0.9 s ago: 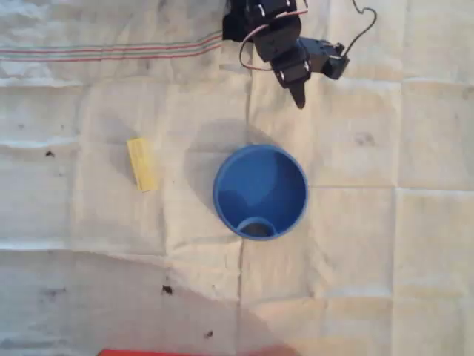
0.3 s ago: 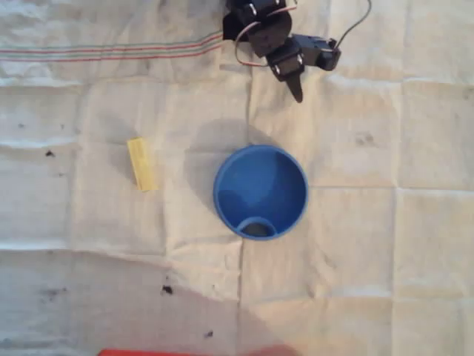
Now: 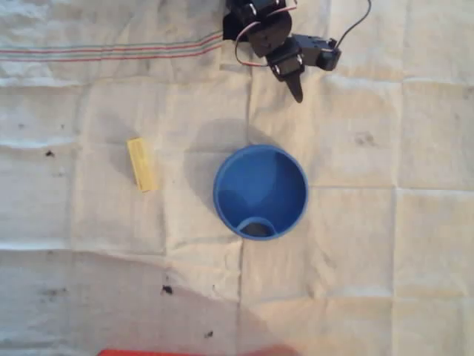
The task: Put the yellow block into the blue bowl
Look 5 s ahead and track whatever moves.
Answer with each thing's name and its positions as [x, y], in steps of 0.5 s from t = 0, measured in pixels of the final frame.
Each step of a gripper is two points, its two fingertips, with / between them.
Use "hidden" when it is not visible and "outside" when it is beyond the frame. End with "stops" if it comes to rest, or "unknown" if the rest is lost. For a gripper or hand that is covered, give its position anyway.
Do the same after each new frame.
gripper: [297, 102]/[297, 102] [297, 103]/[297, 103] [303, 103]/[303, 103] [306, 126]/[306, 126] [255, 182]/[255, 182] [209, 180]/[209, 180] [155, 169]/[155, 169] [137, 138]/[137, 138] [141, 137]/[141, 137] [131, 149]/[131, 149] [144, 155]/[119, 162]

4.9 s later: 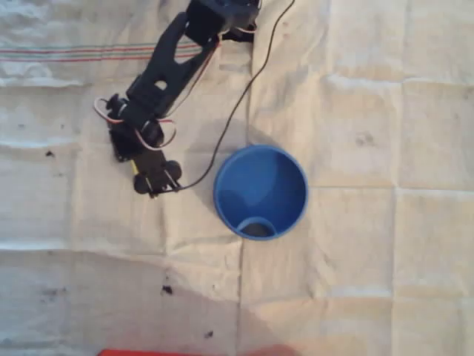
yellow block: [141, 164] [141, 164] [149, 169] [157, 174] [164, 179] [227, 190] [251, 193] [249, 191] [247, 189] stops
gripper: [143, 156]/[126, 161] [153, 156]/[120, 168] [165, 153]/[134, 166] [163, 154]/[156, 156] [161, 171]/[154, 174] [230, 190]/[224, 195] [251, 165]/[247, 171] [251, 169]/[247, 175] [251, 169]/[234, 192] [263, 158]/[253, 172] [291, 141]/[291, 141]

